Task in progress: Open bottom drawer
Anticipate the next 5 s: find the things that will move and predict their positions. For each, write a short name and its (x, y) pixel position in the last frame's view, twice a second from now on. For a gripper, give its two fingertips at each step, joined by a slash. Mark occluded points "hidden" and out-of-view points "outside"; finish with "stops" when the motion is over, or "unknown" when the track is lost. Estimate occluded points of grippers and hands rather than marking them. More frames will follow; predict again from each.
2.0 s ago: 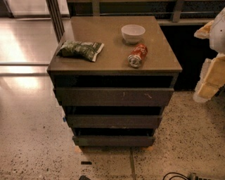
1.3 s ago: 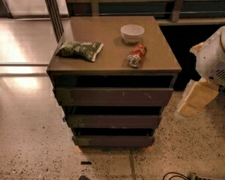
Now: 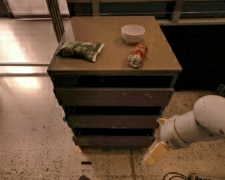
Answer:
white gripper with yellow fingers: (157, 120)/(144, 164) (153, 125)/(137, 169) (145, 133)/(128, 172) (137, 142)/(121, 175) (136, 144)/(120, 177) (135, 144)/(118, 176) (133, 142)/(116, 171) (133, 139)/(115, 166) (133, 139)/(115, 163) (132, 138)/(116, 160) (130, 139)/(115, 160)

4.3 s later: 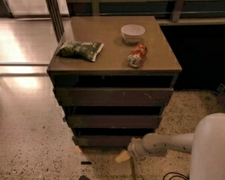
white gripper with yellow fingers: (133, 138)/(116, 161) (131, 138)/(115, 160) (130, 137)/(115, 158) (129, 136)/(114, 156) (129, 136)/(114, 156) (130, 137)/(115, 158) (131, 141)/(117, 162) (130, 139)/(116, 160) (130, 135)/(115, 156) stops

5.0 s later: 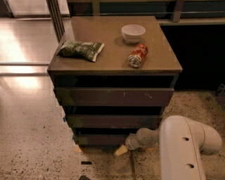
dark grey drawer: (114, 137) (114, 137) (114, 137) (114, 137) (114, 138) (114, 142) stops
white gripper with yellow fingers: (130, 134)/(115, 155) (128, 133)/(114, 153) (126, 132)/(113, 151) (126, 132)/(113, 151) (127, 136)/(113, 154) (126, 141)/(113, 160) (125, 149)/(112, 169) (125, 155)/(111, 176) (126, 152)/(113, 172) (127, 147)/(114, 168) (127, 147)/(114, 168)

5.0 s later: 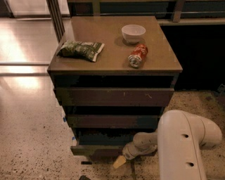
dark grey drawer: (114, 142) (114, 142) (114, 142) (114, 142) (114, 143) (114, 144) (114, 147) (114, 147) (114, 147) (114, 148) (114, 154)
white gripper with yellow fingers: (127, 147)/(114, 168) (125, 141)/(111, 164) (124, 142)/(110, 164) (123, 144)/(110, 165) (122, 145)/(109, 165) (123, 148)/(111, 169) (127, 157)/(114, 179) (127, 157)/(114, 179) (126, 156)/(114, 178) (124, 156)/(111, 179) (127, 168)/(117, 179)

